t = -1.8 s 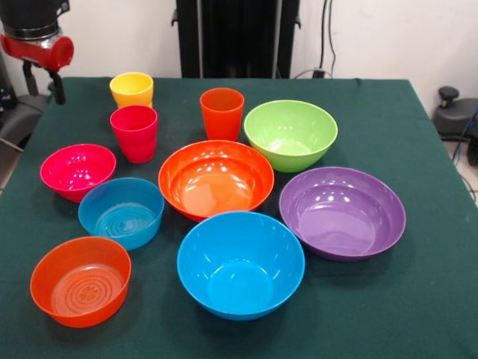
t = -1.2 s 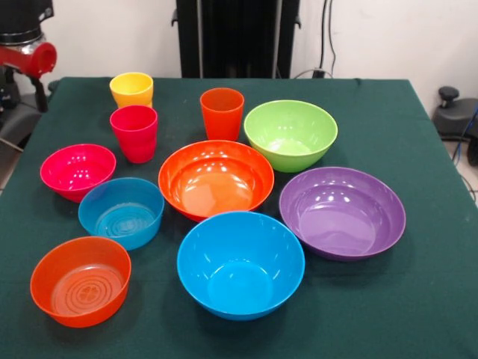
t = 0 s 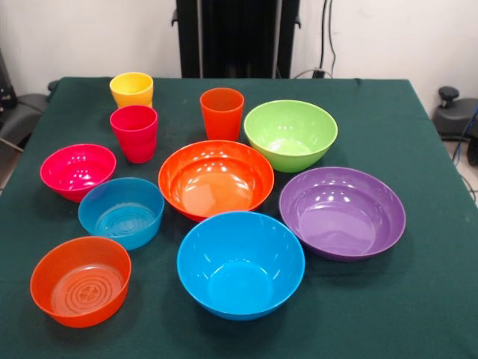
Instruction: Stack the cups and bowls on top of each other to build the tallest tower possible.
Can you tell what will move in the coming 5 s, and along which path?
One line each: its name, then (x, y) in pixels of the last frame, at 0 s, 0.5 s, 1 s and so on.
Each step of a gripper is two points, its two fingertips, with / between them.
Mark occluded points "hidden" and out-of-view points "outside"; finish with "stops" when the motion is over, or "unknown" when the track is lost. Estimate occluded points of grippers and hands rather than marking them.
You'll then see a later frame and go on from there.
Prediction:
gripper: outside outside outside (25, 204)/(3, 196) (46, 210)/(23, 202) (60, 212)/(36, 205) (71, 211)/(45, 204) (75, 210)/(49, 203) (72, 206)/(46, 199) (64, 200)/(38, 192) (67, 200)/(40, 192)

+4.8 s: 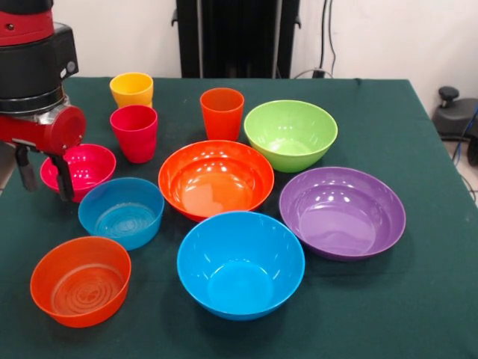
gripper: (65, 199)/(39, 192) (72, 201)/(45, 194) (72, 204)/(46, 198) (75, 204)/(50, 199) (89, 203)/(64, 199) (93, 204)/(67, 200) (98, 210)/(72, 206) (101, 221)/(77, 217) (109, 231)/(85, 228) (118, 237)/(96, 233) (120, 239)/(99, 235)

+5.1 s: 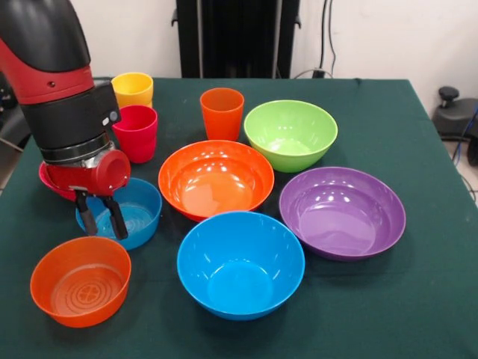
gripper: (121, 238)/(99, 235) (135, 223)/(112, 221) (145, 209)/(122, 207) (150, 209)/(127, 208) (163, 211)/(138, 210) (163, 212)/(138, 210) (170, 214)/(146, 213) (175, 218)/(151, 217) (174, 219)/(151, 218) (160, 220)/(154, 220) (160, 220)/(153, 220)

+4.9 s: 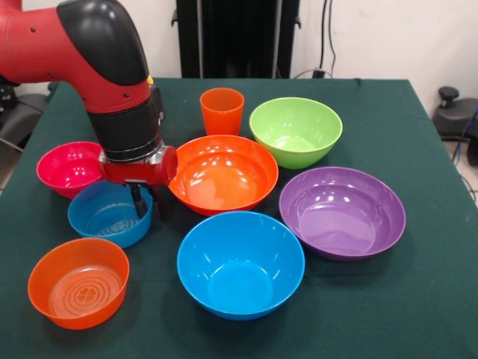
small translucent blue bowl: (111, 212) (108, 212) (98, 206) (92, 200) (89, 199) (82, 187) (58, 167) (34, 147) (46, 135) (67, 121) (76, 127)
small pink bowl: (74, 170) (73, 169) (71, 166) (69, 160) (68, 158) (66, 154) stops
gripper: (160, 220)/(154, 220) (157, 219)/(151, 219) (145, 212)/(143, 212) (133, 207)/(133, 207) (129, 205)/(129, 205) (126, 193)/(126, 193) (99, 175)/(99, 175) (70, 156)/(70, 156) (87, 142)/(87, 142) (108, 129)/(108, 129) (119, 134)/(119, 134)

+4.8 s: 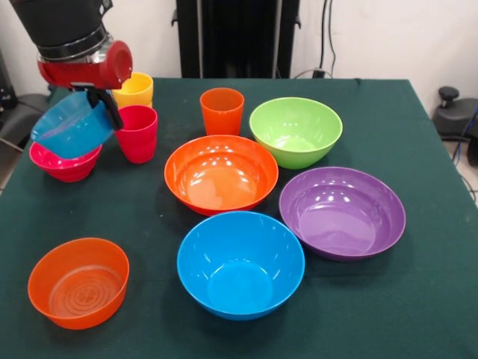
small translucent blue bowl: (74, 124) (80, 132) (80, 122) (78, 114) (70, 113) (66, 115) (74, 122) (66, 123) (45, 115) (41, 113) (38, 112)
gripper: (115, 130)/(115, 130) (123, 138)/(123, 138) (122, 127)/(122, 127) (121, 113)/(121, 113) (111, 115)/(111, 115) (108, 118)/(108, 118) (115, 124)/(115, 124) (107, 125)/(107, 125) (85, 118)/(85, 118) (78, 116)/(78, 116) (79, 116)/(79, 116)

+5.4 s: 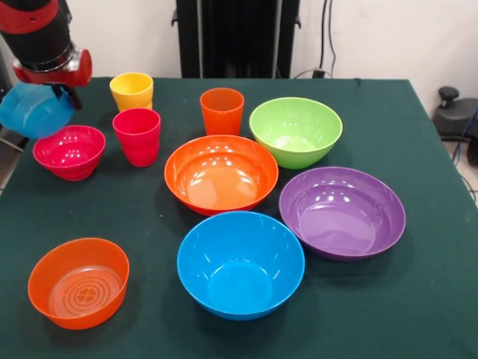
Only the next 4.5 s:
small translucent blue bowl: (36, 110) (29, 106) (24, 107) (20, 110) (18, 114) (20, 119) (24, 123) (35, 123) (49, 123) (67, 129)
gripper: (77, 112)/(77, 112) (71, 107)/(71, 107) (65, 110)/(65, 110) (61, 113)/(61, 113) (60, 117)/(60, 117) (61, 123)/(61, 123) (67, 127)/(67, 127) (79, 126)/(79, 126) (92, 124)/(92, 124) (112, 129)/(112, 129)

